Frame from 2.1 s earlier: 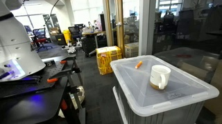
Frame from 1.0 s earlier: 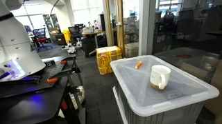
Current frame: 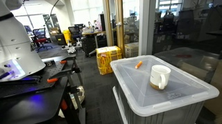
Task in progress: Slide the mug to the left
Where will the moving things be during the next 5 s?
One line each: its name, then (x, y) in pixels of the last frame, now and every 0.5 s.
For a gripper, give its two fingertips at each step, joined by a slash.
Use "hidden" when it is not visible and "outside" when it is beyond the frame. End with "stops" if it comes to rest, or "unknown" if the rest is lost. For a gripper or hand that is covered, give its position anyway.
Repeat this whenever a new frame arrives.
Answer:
gripper: outside outside outside outside/(123, 3) (146, 5)/(128, 10) (155, 9)/(137, 14) (160, 17)/(142, 21) (159, 27)/(141, 28) (157, 33)/(141, 33) (155, 35)/(140, 34) (155, 44)/(140, 42)

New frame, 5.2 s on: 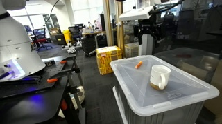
white mug with cork base: (160, 77) (160, 77) (160, 77) (160, 77) (160, 77) (160, 77) (160, 77) (162, 77) (162, 75) (160, 73) (159, 70)
gripper: (157, 47)/(141, 45) (161, 53)/(145, 51) (163, 59)/(147, 55) (162, 64)/(147, 60) (161, 70)/(146, 65) (162, 73)/(147, 68) (159, 75)/(152, 72) (157, 73)/(155, 73) (155, 71)/(154, 71) (154, 69)/(152, 69) (153, 67)/(151, 67)

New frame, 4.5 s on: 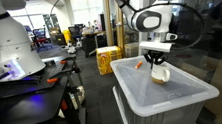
white mug with cork base: (160, 73) (159, 70) (157, 68) (154, 66) (152, 64) (149, 63) stops
gripper: (154, 69)/(152, 69) (153, 67)/(151, 67) (151, 65)/(149, 65) (148, 64)/(147, 64) (146, 62)/(145, 62) (144, 61)/(142, 61) (143, 62)/(140, 61) (143, 63)/(137, 62) (144, 61)/(139, 61) (146, 58)/(140, 58) (146, 54)/(140, 55)

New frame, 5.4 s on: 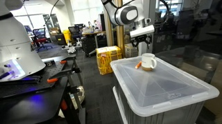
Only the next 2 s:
gripper: (148, 49)/(139, 51) (152, 41)/(140, 45) (155, 36)/(142, 40) (158, 32)/(144, 36) (159, 31)/(144, 34)

